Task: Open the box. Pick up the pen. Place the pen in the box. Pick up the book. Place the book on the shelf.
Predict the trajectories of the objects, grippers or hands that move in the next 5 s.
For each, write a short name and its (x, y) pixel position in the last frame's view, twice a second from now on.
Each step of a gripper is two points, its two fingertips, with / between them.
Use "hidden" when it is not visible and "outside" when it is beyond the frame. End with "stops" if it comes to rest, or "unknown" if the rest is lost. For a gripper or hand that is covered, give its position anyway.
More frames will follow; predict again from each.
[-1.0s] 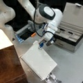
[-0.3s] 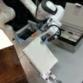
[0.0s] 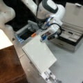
white spiral notebook: (40, 54) (36, 48) (31, 40) (24, 34) (15, 37) (6, 41) (0, 44) (0, 46) (0, 49) (1, 53) (1, 53)
robot gripper: (41, 41)/(41, 42) (39, 35)/(39, 36) (37, 27)/(37, 28) (31, 21)/(32, 22) (24, 24)/(24, 25) (16, 27)/(16, 29) (9, 31)/(9, 32) (5, 32)/(5, 33) (4, 32)/(5, 35) (5, 32)/(7, 36) (9, 31)/(10, 34)

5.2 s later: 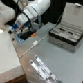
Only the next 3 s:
robot gripper: (10, 31)/(11, 33) (19, 25)/(19, 29) (25, 27)/(26, 30) (31, 29)/(33, 31) (34, 31)/(38, 31) (35, 34)/(40, 31) (35, 35)/(41, 31)

